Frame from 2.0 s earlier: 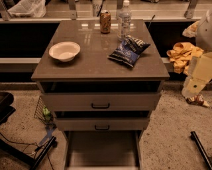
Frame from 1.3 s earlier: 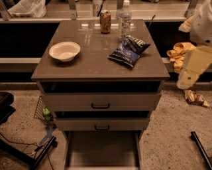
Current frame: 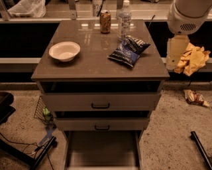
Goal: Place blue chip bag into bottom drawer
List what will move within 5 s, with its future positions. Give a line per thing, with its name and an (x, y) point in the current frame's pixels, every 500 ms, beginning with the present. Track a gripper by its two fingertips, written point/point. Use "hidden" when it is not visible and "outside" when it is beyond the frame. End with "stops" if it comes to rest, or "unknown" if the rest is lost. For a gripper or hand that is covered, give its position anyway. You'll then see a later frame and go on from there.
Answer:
blue chip bag: (129, 51) (129, 51) (129, 51) (129, 51) (128, 50) (128, 51) (128, 49) (132, 46) (141, 39) (152, 39) (162, 55)
robot gripper: (170, 68)/(170, 18) (164, 63)/(163, 16) (148, 56)/(148, 15) (140, 60)/(138, 25) (132, 63)/(128, 35) (132, 61)/(128, 39) (131, 56)/(129, 43) (134, 54)/(132, 40) (144, 46)/(142, 32) (156, 47)/(154, 31) (171, 66)/(170, 44)

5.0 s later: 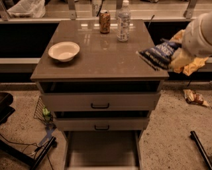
blue chip bag: (162, 55) (181, 94) (178, 115) (165, 125) (152, 136) (146, 143) (141, 151) (139, 151) (127, 151) (116, 151) (113, 152)
robot gripper: (171, 66)/(170, 44) (188, 107)/(186, 85) (185, 128)/(183, 106) (171, 137)/(169, 118) (157, 147)/(156, 129) (150, 153)/(149, 137) (145, 161)/(144, 146) (142, 161)/(141, 146) (130, 160)/(130, 146) (119, 159)/(120, 146) (115, 159)/(116, 146)

